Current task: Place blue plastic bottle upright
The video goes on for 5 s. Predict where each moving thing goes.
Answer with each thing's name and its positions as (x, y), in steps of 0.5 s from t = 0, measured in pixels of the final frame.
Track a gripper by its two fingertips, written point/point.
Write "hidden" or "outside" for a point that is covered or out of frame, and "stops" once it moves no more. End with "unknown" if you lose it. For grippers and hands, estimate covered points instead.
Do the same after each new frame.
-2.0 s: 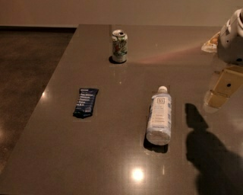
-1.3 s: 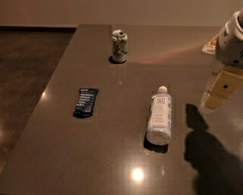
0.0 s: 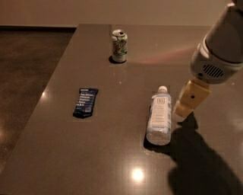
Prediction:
clear plastic water bottle: (159, 117) (159, 117) (159, 117) (159, 117) (159, 117) (159, 117) (159, 117) (166, 117) (167, 114) (169, 102) (168, 90)
robot gripper: (177, 118)/(203, 67) (162, 115)/(200, 71) (145, 111)/(197, 77) (139, 103)/(196, 82) (136, 102)/(196, 90) (136, 104)/(196, 96) (137, 106)/(197, 101) (149, 107)/(184, 104) (151, 105)/(177, 100) (151, 94)/(172, 86) (149, 79)/(166, 71)

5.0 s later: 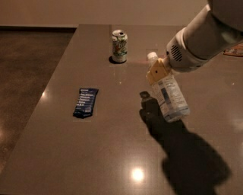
clear plastic water bottle: (168, 90) (170, 79) (170, 73) (169, 71) (170, 72) (171, 75) (174, 77) (176, 78) (178, 80) stops
robot gripper: (149, 79)/(166, 71) (153, 70)/(164, 61) (155, 66)/(164, 56) (156, 64)/(165, 53) (159, 68)/(170, 54) (162, 75)/(176, 57) (164, 78)/(181, 60) (168, 79)/(186, 61) (170, 80)/(188, 62) (171, 82)/(189, 64) (170, 85)/(190, 65)

